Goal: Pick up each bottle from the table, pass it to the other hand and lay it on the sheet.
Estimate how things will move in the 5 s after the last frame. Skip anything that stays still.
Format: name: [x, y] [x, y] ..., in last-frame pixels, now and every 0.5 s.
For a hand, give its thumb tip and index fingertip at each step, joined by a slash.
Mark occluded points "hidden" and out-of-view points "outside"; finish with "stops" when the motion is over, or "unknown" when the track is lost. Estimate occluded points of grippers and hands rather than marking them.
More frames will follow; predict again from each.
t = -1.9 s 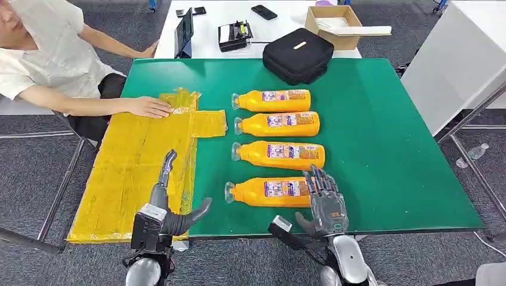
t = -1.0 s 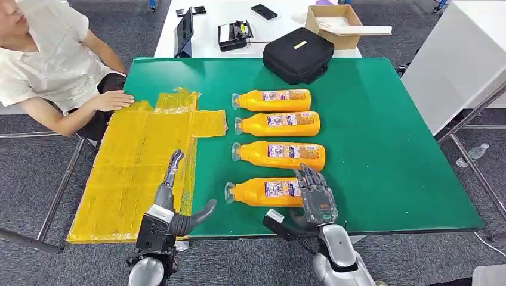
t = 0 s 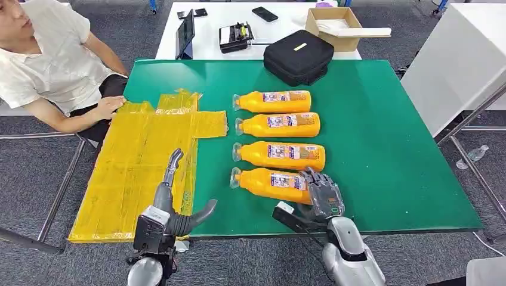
orange detergent bottle: [280, 185] [285, 182] [292, 188] [282, 174] [267, 162] [235, 159] [222, 171] [225, 169] [225, 166] [215, 168] [201, 173]
left robot hand: [214, 201]/[180, 149] [214, 200]/[179, 149] [210, 198]/[174, 149] [207, 198]/[177, 155] [205, 200]/[182, 160] [209, 201]/[186, 161] [210, 196]/[181, 163] [220, 199]/[189, 162] [226, 201]/[194, 162] [225, 195]/[190, 159] [220, 188]/[192, 150]
right robot hand: [298, 205]/[303, 172] [304, 205]/[310, 172] [311, 212]/[315, 179] [304, 203]/[308, 166] [290, 194]/[296, 153] [257, 188]/[263, 147] [245, 198]/[249, 156] [248, 198]/[251, 158] [248, 197]/[251, 157] [239, 197]/[242, 157] [228, 201]/[230, 161]

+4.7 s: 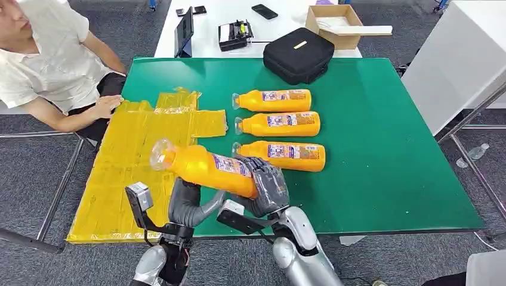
orange detergent bottle: [208, 170] [197, 176] [194, 177] [194, 178] [189, 174] [170, 167] [154, 176] [147, 185] [155, 202] [156, 202] [162, 189]
white handheld controller: hidden hidden hidden hidden hidden hidden [489, 160] [462, 159] [433, 162] [429, 166] [423, 159]
left robot hand: [223, 191]/[187, 156] [218, 185]/[195, 146] [216, 184]/[200, 146] [216, 183]/[205, 149] [213, 177]/[195, 150] [201, 170]/[142, 165] [172, 192]/[154, 159] [162, 206]/[161, 164] [168, 220]/[173, 185] [169, 219]/[175, 184] [177, 204]/[181, 169]
right robot hand: [234, 198]/[236, 157] [224, 203]/[226, 163] [221, 205]/[222, 165] [221, 205]/[219, 165] [212, 210]/[225, 159] [236, 211]/[260, 166] [271, 205]/[301, 163] [285, 199]/[318, 157] stops
human hand with red bracelet on the right: outside outside outside outside outside outside [484, 119]/[463, 126] [459, 121]/[438, 127] [425, 128]/[407, 133] [416, 136]/[398, 141] [410, 131]/[393, 137]

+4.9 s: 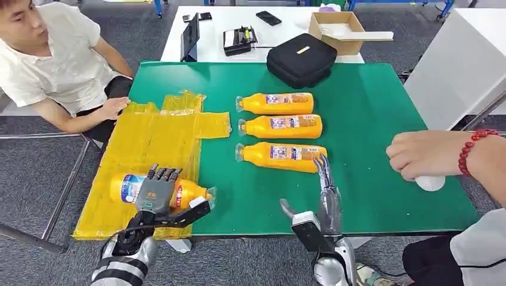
orange detergent bottle: [161, 191] [169, 180] [168, 182] [167, 184] [164, 185] [164, 185] [164, 185] [164, 185] [163, 168] [160, 102] [162, 101]
orange detergent bottle: [284, 156] [284, 156] [284, 156] [284, 156] [284, 156] [284, 156] [289, 173] [292, 190] stops
white handheld controller: [425, 162] [416, 147] [436, 133] hidden hidden hidden hidden hidden hidden hidden hidden
left robot hand: [176, 205]/[180, 170] [182, 196]/[186, 164] [181, 198]/[183, 161] [190, 204]/[195, 168] [210, 214]/[220, 172] [220, 214]/[209, 165] [212, 213]/[185, 162] [204, 215]/[171, 163] [213, 219]/[181, 165] [223, 216]/[195, 165] [228, 217]/[202, 166]
right robot hand: [282, 201]/[315, 159] [284, 196]/[318, 156] [284, 197]/[317, 156] [284, 201]/[316, 160] [289, 204]/[325, 164] [291, 204]/[324, 172] [299, 201]/[335, 169] [306, 197]/[351, 158] [311, 194]/[348, 154] [303, 196]/[316, 151] [305, 202]/[315, 158]
human hand (seated person's right) on the left: [123, 99]/[130, 100] [127, 102]/[134, 104] [126, 100]/[134, 102] [125, 99]/[132, 101] [122, 96]/[129, 99] [201, 124]/[210, 130] [235, 160]/[245, 159] [235, 184]/[241, 186] [198, 152]/[196, 170] [181, 93]/[189, 102] [185, 82]/[192, 91]
human hand with red bracelet on the right: [411, 134]/[394, 140] [407, 119]/[390, 124] [431, 104]/[414, 107] outside outside outside outside outside outside outside outside

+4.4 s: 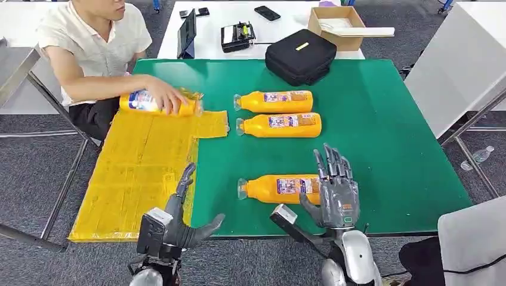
orange detergent bottle: [292, 190] [292, 190] [292, 190] [292, 190] [292, 190] [294, 183] [294, 179] [289, 167] [288, 154] [243, 163] [216, 175]
left robot hand: [222, 216]/[194, 164] [227, 217]/[200, 166] [231, 219]/[207, 167] [235, 220]/[213, 168] [236, 221]/[214, 168] [237, 221]/[216, 168] [235, 218]/[212, 166] [220, 208]/[192, 161] [215, 207]/[188, 163] [220, 218]/[199, 172] [219, 216]/[195, 175]
right robot hand: [302, 194]/[316, 150] [305, 201]/[315, 157] [307, 207]/[315, 164] [310, 212]/[315, 170] [311, 209]/[320, 172] [312, 204]/[321, 170] [315, 204]/[322, 170] [319, 200]/[323, 163] [310, 188]/[326, 152] [273, 191]/[286, 152] [251, 201]/[260, 159]
human hand (seated person's right) on the left: [180, 95]/[189, 104] [184, 84]/[191, 93] [188, 74]/[194, 82] [190, 66]/[196, 73] stops

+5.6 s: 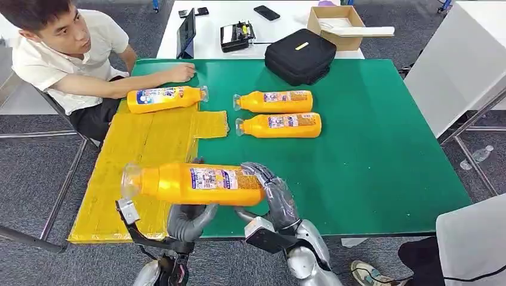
orange detergent bottle: [195, 184] [186, 188] [186, 186] [186, 183] [155, 179] [88, 184] [66, 187] [84, 180] [140, 161] [165, 160] [171, 171]
white handheld controller: hidden hidden hidden hidden hidden hidden hidden hidden [478, 107] [466, 113] [447, 124]
left robot hand: [215, 205]/[198, 159] [198, 192]/[191, 147] [197, 192]/[187, 145] [207, 190]/[188, 154] [182, 183]/[155, 152] [115, 180]/[79, 157] [93, 181]/[53, 161] [105, 180]/[72, 156] [147, 177]/[137, 140] [170, 181]/[170, 141] [179, 190]/[182, 153]
right robot hand: [237, 209]/[242, 165] [228, 215]/[232, 170] [224, 214]/[230, 171] [220, 219]/[233, 165] [218, 211]/[235, 158] [224, 184]/[250, 133] [228, 176]/[257, 126] [236, 177]/[268, 127] [252, 182]/[287, 134] [259, 184]/[296, 137] [261, 184]/[298, 137]
human hand with red bracelet on the right: outside outside outside outside outside outside outside outside [494, 58]/[473, 63] [477, 68]/[457, 73] [449, 86]/[430, 90]

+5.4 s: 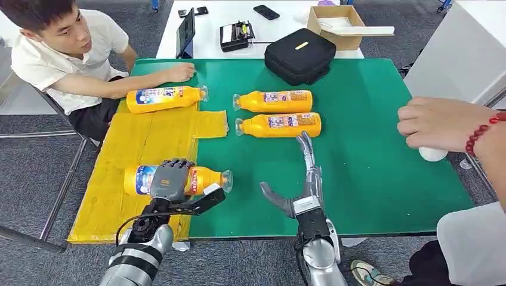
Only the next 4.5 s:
orange detergent bottle: [176, 180] [179, 177] [183, 173] [188, 173] stops
orange detergent bottle: [281, 125] [281, 125] [281, 125] [281, 125] [281, 125] [281, 125] [281, 125] [281, 125] [293, 149] [301, 170]
white handheld controller: [431, 133] [428, 138] [426, 143] [461, 121] [497, 99] hidden hidden hidden hidden hidden
left robot hand: [187, 197]/[192, 163] [190, 192]/[194, 159] [192, 188]/[196, 156] [196, 189]/[204, 158] [201, 192]/[211, 161] [205, 192]/[213, 158] [224, 181]/[212, 137] [237, 176]/[207, 121] [237, 176]/[207, 131] [243, 183]/[216, 136]
right robot hand: [263, 184]/[299, 137] [265, 183]/[300, 137] [267, 182]/[302, 137] [267, 181]/[302, 138] [268, 181]/[302, 138] [272, 182]/[305, 140] [287, 184]/[313, 142] [306, 188]/[322, 147] [329, 199]/[339, 159] [337, 206]/[345, 165]
human hand (seated person's right) on the left: [189, 66]/[195, 73] [190, 67]/[196, 74] [191, 68]/[197, 75] [192, 68]/[198, 75] [193, 69]/[198, 76] [194, 69]/[199, 75] [197, 74]/[204, 74] [214, 94]/[224, 87] [252, 152]/[266, 142] [255, 170]/[269, 162]
human hand with red bracelet on the right: [426, 100]/[409, 104] [422, 109]/[406, 113] [418, 117]/[404, 122] [461, 87]/[447, 93] [504, 55]/[490, 62] outside outside outside outside outside

